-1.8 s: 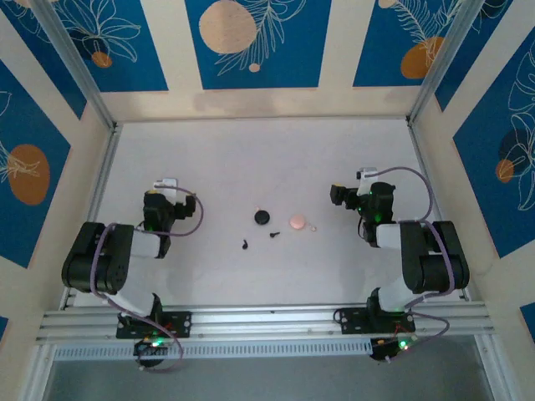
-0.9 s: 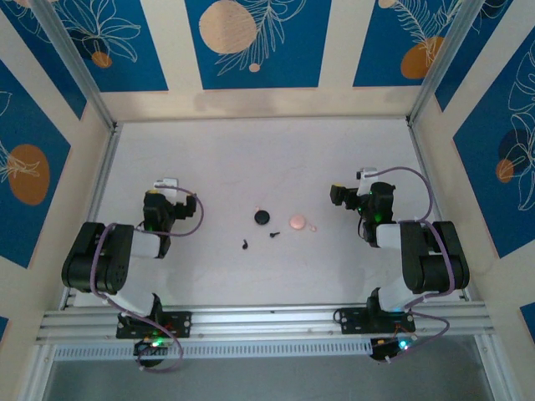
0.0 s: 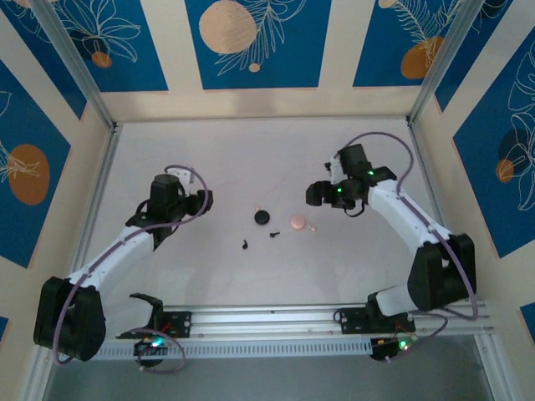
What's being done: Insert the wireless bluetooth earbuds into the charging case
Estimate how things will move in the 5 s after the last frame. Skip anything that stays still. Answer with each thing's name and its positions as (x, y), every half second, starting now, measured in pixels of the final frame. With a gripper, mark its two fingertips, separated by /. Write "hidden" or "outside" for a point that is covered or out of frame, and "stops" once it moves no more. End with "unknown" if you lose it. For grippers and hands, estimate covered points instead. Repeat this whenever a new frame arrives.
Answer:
robot's left gripper: (190, 192)/(209, 193) (200, 205)/(218, 206) (201, 208)/(219, 209) (202, 209)/(220, 211) (219, 202)/(234, 206) (235, 198)/(247, 203) (246, 201)/(256, 206) (253, 204)/(262, 208) (253, 198)/(263, 203) (252, 194)/(262, 198) (260, 203)/(263, 204)
robot's right gripper: (310, 199)/(330, 201) (293, 218)/(312, 216) (292, 223)/(309, 219) (292, 223)/(305, 220) (282, 207)/(293, 204) (269, 199)/(276, 189) (262, 206)/(265, 192) (259, 207)/(262, 193) stops

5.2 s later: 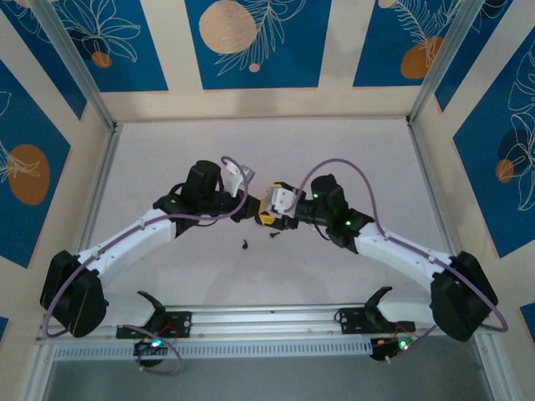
pink charging case: (265, 205) (272, 216) (272, 220) (267, 230) (264, 232) (264, 229) (270, 225) (277, 222) (276, 223) (269, 227) (262, 231)
robot's left gripper: (260, 203)/(263, 205) (272, 215)/(273, 219) (272, 220)/(272, 225) (265, 232)/(265, 238) (265, 234)/(264, 239) (265, 230)/(265, 236) (267, 223)/(268, 245) (274, 220)/(274, 236) (274, 224)/(274, 231) (264, 224)/(264, 228) (258, 235)/(258, 239)
robot's right gripper: (262, 214)/(267, 192) (287, 222)/(290, 203) (285, 224)/(286, 206) (275, 229)/(275, 213) (271, 237)/(270, 226) (268, 235)/(267, 229) (283, 226)/(282, 222) (281, 224)/(281, 220) (281, 226)/(280, 222) (280, 228)/(279, 213) (267, 236)/(265, 221)

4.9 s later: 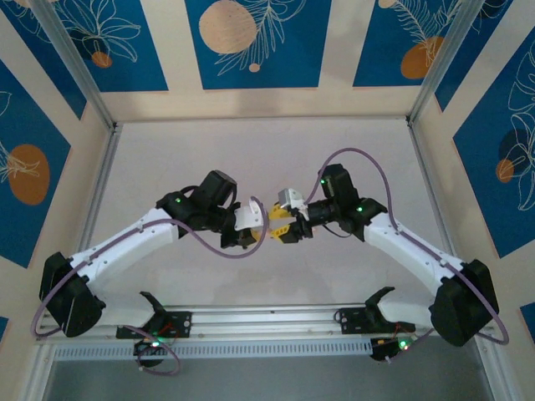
pink charging case: (260, 231) (266, 228) (272, 225) (276, 223) (279, 222) (274, 225) (266, 228) (263, 229) (276, 226) (275, 226) (271, 227)
robot's left gripper: (258, 234)/(258, 238) (258, 234)/(258, 238) (260, 222)/(262, 240) (271, 213)/(274, 235) (278, 221)/(278, 230) (270, 221)/(271, 227) (262, 231)/(262, 237) (261, 230)/(261, 238) (264, 222)/(267, 246) (271, 220)/(273, 237) (271, 227)/(272, 234)
robot's right gripper: (271, 234)/(269, 218) (265, 237)/(263, 225) (269, 227)/(269, 224) (282, 223)/(281, 220) (281, 222)/(281, 219) (281, 227)/(280, 213) (271, 237)/(270, 223) (267, 233)/(267, 227) (280, 227)/(279, 222) (280, 227)/(279, 221) (280, 231)/(278, 219)

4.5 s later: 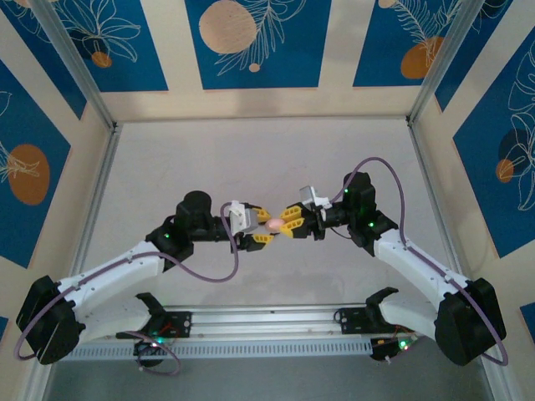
pink charging case: (275, 226) (271, 227) (267, 228) (263, 229) (263, 229) (270, 228) stops
robot's left gripper: (271, 220)/(273, 237) (271, 227)/(272, 234) (261, 228)/(262, 235) (260, 230)/(260, 237) (260, 225)/(261, 239) (262, 222)/(265, 244) (267, 223)/(269, 241) (269, 229)/(270, 240) stops
robot's right gripper: (280, 227)/(279, 221) (280, 231)/(278, 219) (276, 233)/(275, 218) (268, 237)/(267, 223) (266, 232)/(265, 227) (276, 229)/(275, 224) (273, 233)/(272, 228) (272, 232)/(271, 228) (272, 233)/(271, 228) (272, 233)/(270, 223) (275, 221)/(275, 208)

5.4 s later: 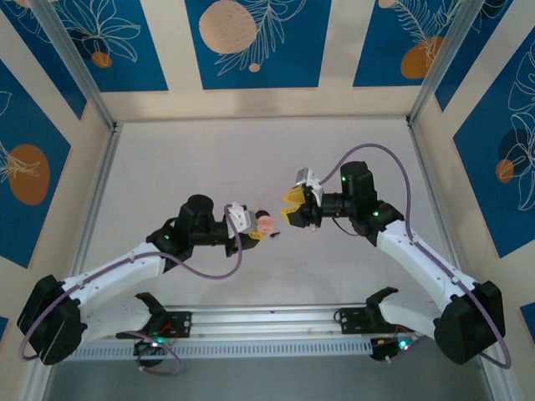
pink charging case: (265, 225) (235, 211) (220, 209) stops
pink earbud: (257, 209) (257, 209) (257, 209) (257, 209) (259, 208) (264, 206) (267, 205) (267, 205) (267, 205) (267, 205) (271, 206)
robot's left gripper: (262, 228)/(264, 234) (234, 215)/(238, 219) (219, 213)/(224, 216) stops
robot's right gripper: (281, 211)/(284, 199) (274, 190)/(283, 187) (258, 201)/(267, 198) (257, 206)/(266, 203) (256, 209)/(263, 206) (264, 208)/(270, 206) (288, 214)/(296, 213) (268, 199)/(276, 199) (261, 202)/(270, 203) stops

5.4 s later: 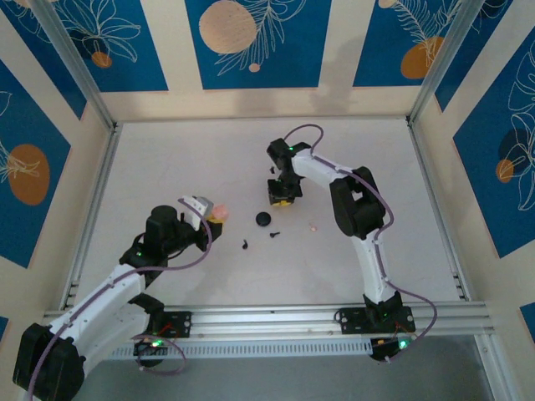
pink charging case: (220, 213) (221, 214) (222, 212) (222, 212) (222, 213) (231, 214) (254, 216) (274, 216) (277, 213) stops
pink earbud: (280, 207) (295, 216) (295, 216) (295, 217) (296, 217) (297, 214) (296, 208) (294, 203) (285, 208) (280, 210) (279, 210)
robot's left gripper: (218, 217)/(223, 220) (219, 218)/(224, 221) (220, 216)/(224, 220) (220, 216)/(224, 220) (220, 217)/(224, 220) (229, 220)/(232, 223) (252, 229)/(255, 232) (275, 220)/(277, 224) (279, 217)/(281, 220) (280, 213)/(282, 217) (279, 212)/(281, 216)
robot's right gripper: (276, 204)/(281, 204) (291, 212)/(299, 211) (294, 211)/(303, 210) (291, 213)/(300, 211) (292, 215)/(299, 214) (294, 214)/(298, 214) (297, 203)/(301, 204) (295, 198)/(299, 198) (285, 202)/(289, 201) (281, 205)/(284, 204) (279, 205)/(283, 204)

